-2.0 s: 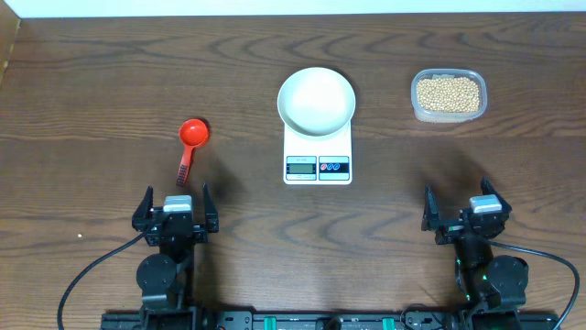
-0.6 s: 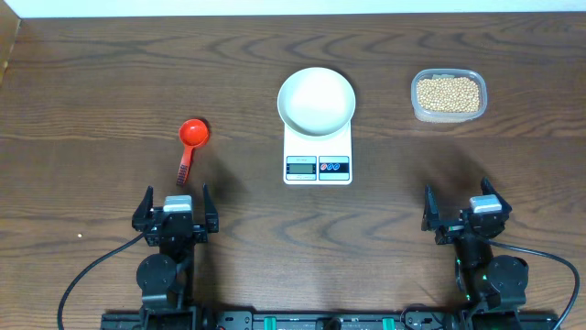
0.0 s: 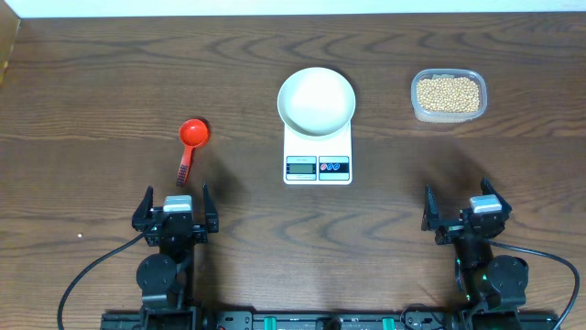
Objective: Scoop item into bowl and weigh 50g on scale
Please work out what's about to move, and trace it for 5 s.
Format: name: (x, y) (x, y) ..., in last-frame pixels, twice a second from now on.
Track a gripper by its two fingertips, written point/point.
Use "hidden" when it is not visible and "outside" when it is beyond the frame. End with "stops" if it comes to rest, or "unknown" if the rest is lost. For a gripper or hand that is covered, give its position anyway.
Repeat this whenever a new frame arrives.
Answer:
robot's left gripper: (154, 187)/(204, 186) (154, 187)/(204, 186) (154, 187)/(204, 186) (154, 187)/(204, 186) (155, 188)/(204, 188) (162, 187)/(209, 189) (177, 146)/(224, 157) (185, 118)/(228, 129) (161, 117)/(198, 116) (170, 136)/(195, 134) (174, 131)/(191, 129)

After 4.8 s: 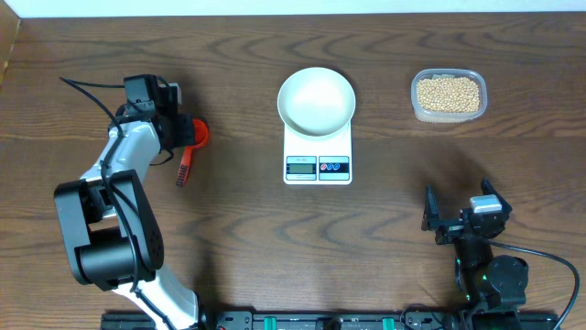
red measuring scoop: (190, 145) (191, 143) (188, 133) (179, 107) (207, 105) (224, 103) (237, 99) (241, 96) (248, 96) (263, 101) (277, 105)
robot's left gripper: (173, 131)/(191, 129) (181, 136)/(190, 135) (182, 127)/(184, 127) (162, 101)/(163, 100) (195, 104)/(196, 102) (220, 112)/(220, 110) (231, 103)/(231, 101) (233, 102)/(233, 100) (252, 105)/(252, 104) (271, 110)/(271, 109) (271, 115)/(271, 113)
robot's right gripper: (427, 187)/(479, 180) (427, 187)/(479, 180) (427, 187)/(479, 180) (427, 187)/(479, 180) (427, 187)/(479, 180) (427, 185)/(478, 178) (413, 182)/(459, 163) (382, 127)/(414, 105) (357, 97)/(371, 87) (308, 108)/(321, 104) (296, 119)/(305, 116)

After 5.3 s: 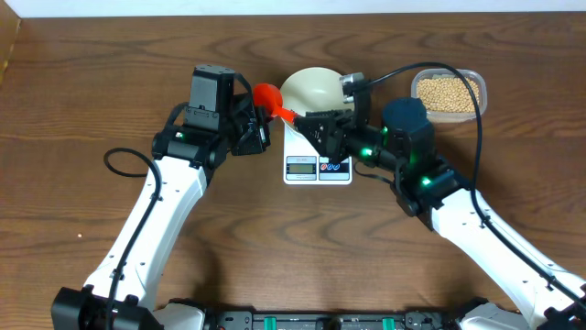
robot's left gripper: (271, 116)/(271, 114) (271, 118)/(271, 117) (270, 118)/(270, 117) (269, 129)/(268, 127) (268, 129)/(268, 127) (267, 117)/(267, 115) stops
robot's right gripper: (296, 122)/(305, 118) (295, 125)/(300, 122) (295, 124)/(296, 124) (296, 124)/(296, 124) (300, 121)/(300, 121) (300, 122)/(300, 122) (297, 123)/(303, 121) (296, 123)/(303, 120) (298, 124)/(302, 122) (298, 123)/(302, 122) (292, 128)/(297, 127)

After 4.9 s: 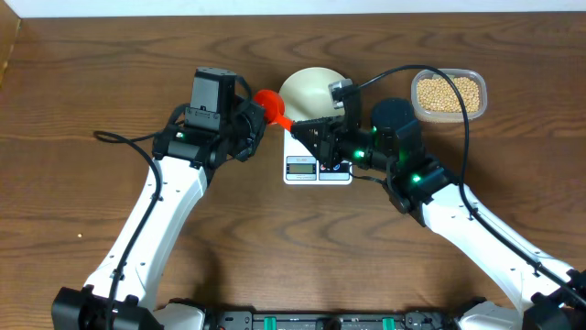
red measuring scoop: (277, 115) (278, 115) (278, 115) (278, 115) (278, 115) (302, 97) (373, 84) (429, 84) (442, 100) (449, 103) (451, 105)
robot's left gripper: (265, 120)/(265, 118) (265, 120)/(265, 118) (265, 120)/(265, 118) (265, 120)/(265, 118) (265, 120)/(265, 118) (259, 133)/(272, 105) (260, 119)/(275, 111) (294, 151)/(295, 151) (318, 179)/(320, 179) (329, 176)/(331, 176) (329, 166)/(330, 167)
robot's right gripper: (292, 129)/(297, 127) (297, 129)/(299, 128) (297, 127)/(301, 127) (294, 129)/(298, 128) (296, 128)/(296, 128) (320, 108)/(320, 108) (387, 100)/(387, 100) (441, 107)/(441, 107) (451, 119)/(451, 119) (456, 121)/(456, 121) (457, 124)/(457, 124)

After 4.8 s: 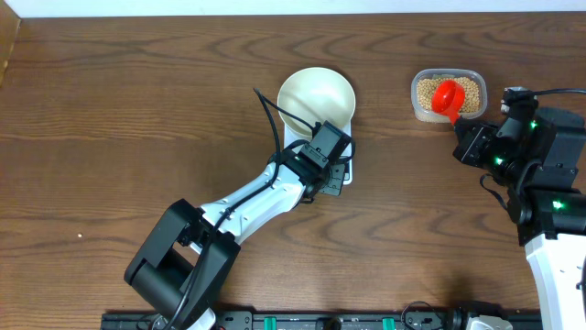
robot's left gripper: (327, 174)/(329, 174) (330, 162)/(331, 163) (330, 160)/(331, 161) (327, 163)/(328, 163) stops

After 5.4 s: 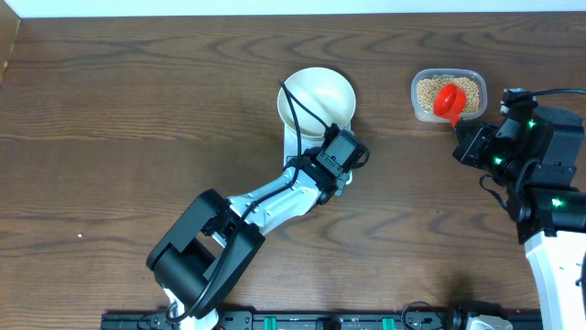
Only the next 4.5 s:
red measuring scoop: (451, 107) (451, 108) (451, 109) (451, 110) (451, 111) (453, 111) (457, 108) (474, 92) (493, 59) (506, 20)
robot's left gripper: (324, 166)/(326, 166) (324, 165)/(325, 166) (323, 165)/(324, 166) (319, 165)/(320, 166) (318, 165)/(319, 165) (325, 165)/(327, 165) (323, 155)/(325, 156) (257, 99)/(259, 99) (199, 78)/(201, 78) (155, 74)/(156, 73)
robot's right gripper: (458, 125)/(458, 125) (458, 125)/(458, 125) (458, 126)/(458, 126) (457, 128)/(457, 128) (458, 128)/(458, 128) (459, 127)/(459, 127) (459, 129)/(459, 129) (477, 105)/(477, 105) (486, 90)/(486, 90) (509, 33)/(509, 33)

